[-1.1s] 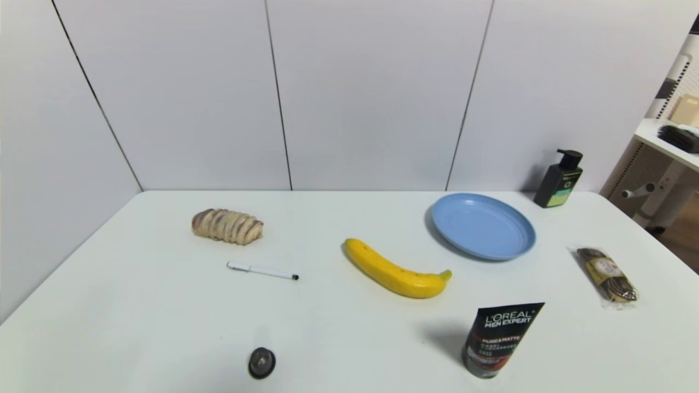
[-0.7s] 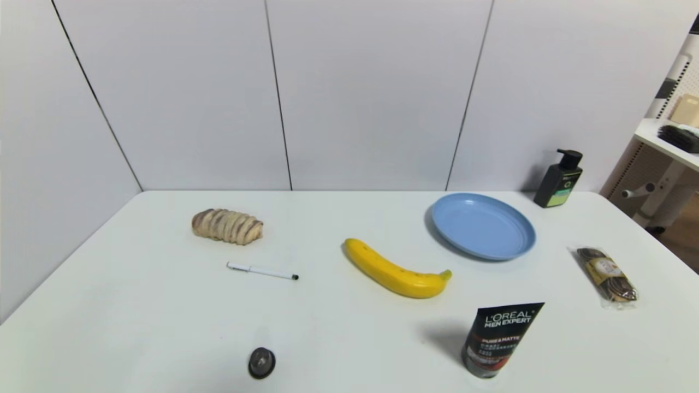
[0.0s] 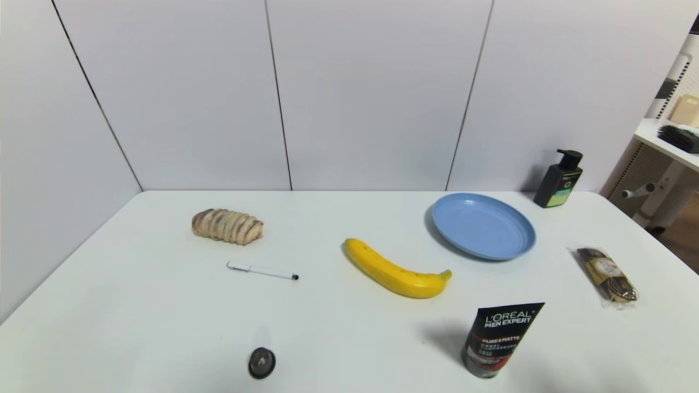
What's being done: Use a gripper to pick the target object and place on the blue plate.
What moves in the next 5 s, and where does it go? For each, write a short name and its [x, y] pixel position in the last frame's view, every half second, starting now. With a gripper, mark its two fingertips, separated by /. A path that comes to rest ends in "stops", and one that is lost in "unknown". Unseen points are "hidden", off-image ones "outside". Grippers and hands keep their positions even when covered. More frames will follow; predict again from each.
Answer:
wrapped chocolate pastry: [607, 275] [607, 275] [607, 275] [607, 275] [607, 275] [607, 275] [607, 273] [604, 263] [571, 223] [519, 206] [496, 221]
robot's right gripper: outside [691, 154]/outside [642, 197]/outside [615, 242]/[681, 245] [592, 267]/[653, 272] [590, 272]/[643, 276] [610, 268]/[618, 268] [609, 264]/[617, 264] [572, 206]/[579, 206] [511, 184]/[517, 183] [492, 197]/[511, 191]

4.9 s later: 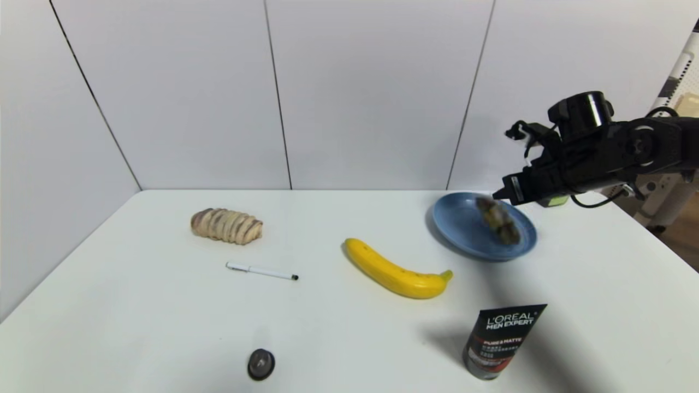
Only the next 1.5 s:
robot's right gripper: [498, 194]/[512, 191] [490, 187]/[522, 179] [551, 179]/[603, 170] [656, 376]/[698, 331]

